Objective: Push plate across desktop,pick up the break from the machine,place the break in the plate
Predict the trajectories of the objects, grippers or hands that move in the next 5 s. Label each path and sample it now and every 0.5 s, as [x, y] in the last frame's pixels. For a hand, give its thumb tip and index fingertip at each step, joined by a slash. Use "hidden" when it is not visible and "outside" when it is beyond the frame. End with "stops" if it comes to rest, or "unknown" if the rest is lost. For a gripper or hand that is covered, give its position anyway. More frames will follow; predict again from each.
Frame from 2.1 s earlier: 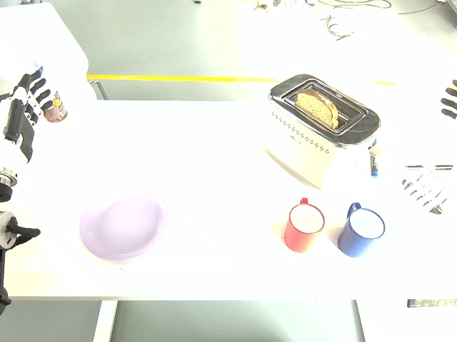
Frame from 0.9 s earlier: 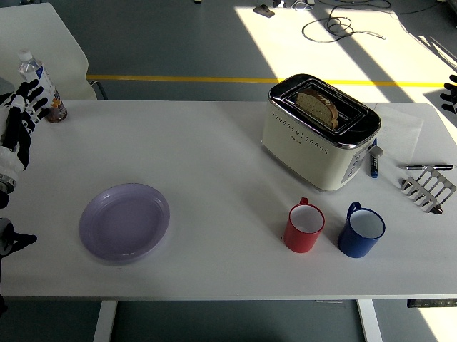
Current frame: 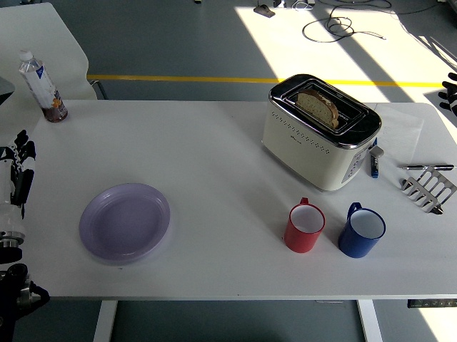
purple plate: [124, 223] [124, 223] [124, 223] [124, 223] [126, 222] [132, 221] [144, 220] [160, 221] [179, 224] [199, 231] [213, 237]
left robot hand: [13, 146]/[24, 132] [19, 181]/[30, 162] [38, 194]/[49, 176] [53, 198]/[65, 180] [66, 199]/[78, 183] [78, 201]/[89, 184] [90, 199]/[103, 183] [107, 196]/[120, 181] [129, 196]/[143, 182] [151, 197]/[166, 183] [169, 199]/[186, 187]
right robot hand: [453, 100]/[449, 75] [448, 100]/[445, 79] [446, 105]/[443, 84] [443, 107]/[440, 85] [441, 108]/[438, 86] [439, 108]/[436, 87] [437, 108]/[434, 88] [435, 109]/[432, 89] [433, 109]/[431, 88] stops

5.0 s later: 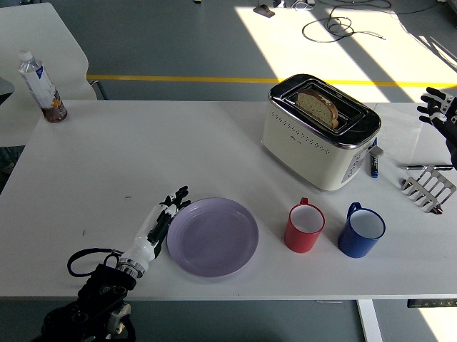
purple plate: [213, 237] [221, 244] stops
slice of bread: [315, 120] [315, 120] [315, 120] [315, 120] [315, 120] [316, 119] [317, 118] [316, 119] [316, 118] [319, 109] [337, 64]
left robot hand: [169, 199]/[186, 187] [178, 197]/[196, 187] [137, 177]/[156, 165] [84, 164]/[103, 149] [58, 159]/[77, 143] [57, 161]/[76, 145] [61, 164]/[79, 148] stops
right robot hand: [431, 110]/[427, 89] [429, 110]/[426, 90] [423, 92]/[422, 72] [377, 91]/[380, 64] [327, 103]/[330, 69] [307, 107]/[312, 77] [308, 107]/[314, 77] [310, 106]/[315, 77] [314, 109]/[320, 84] [315, 97]/[321, 75] [335, 50]/[340, 27]

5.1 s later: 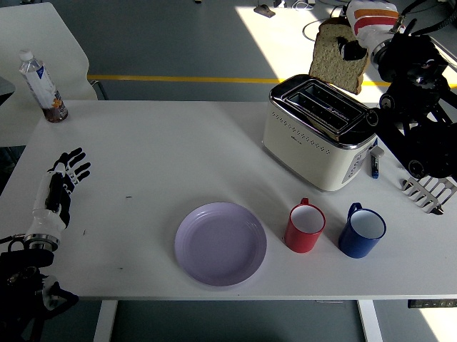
slice of bread: [341, 56] [305, 79] [256, 199] [236, 245] [222, 247] [216, 231] stops
left robot hand: [61, 165]/[80, 150] [58, 164]/[78, 149] [55, 163]/[74, 149] [57, 165]/[77, 151] [60, 166]/[82, 155] [58, 165]/[78, 151] [55, 165]/[74, 148] [51, 165]/[69, 148] [41, 154]/[60, 137] [29, 141]/[50, 123] [32, 131]/[59, 112]
right robot hand: [338, 41]/[343, 18] [302, 62]/[307, 38] [248, 182]/[247, 160] [226, 229]/[223, 208] [214, 230]/[211, 208] [211, 220]/[207, 194] [207, 204]/[195, 173] [204, 168]/[193, 131] [311, 121]/[302, 92] [445, 72]/[437, 55] [452, 129]/[443, 114]

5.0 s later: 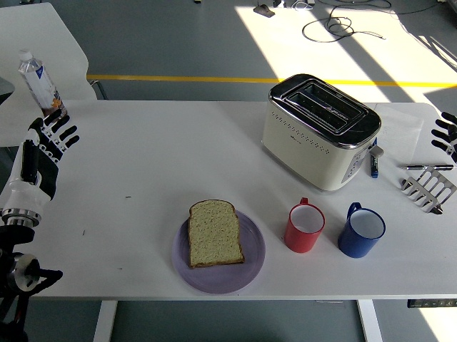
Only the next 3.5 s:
left robot hand: [32, 131]/[59, 112] [34, 127]/[62, 108] [31, 129]/[59, 111] [41, 128]/[70, 110] [43, 127]/[72, 111] stops
right robot hand: [452, 129]/[443, 114] [456, 97]/[455, 81] [456, 80]/[451, 64] [456, 98]/[448, 82] [456, 117]/[456, 102] [456, 130]/[456, 115] stops

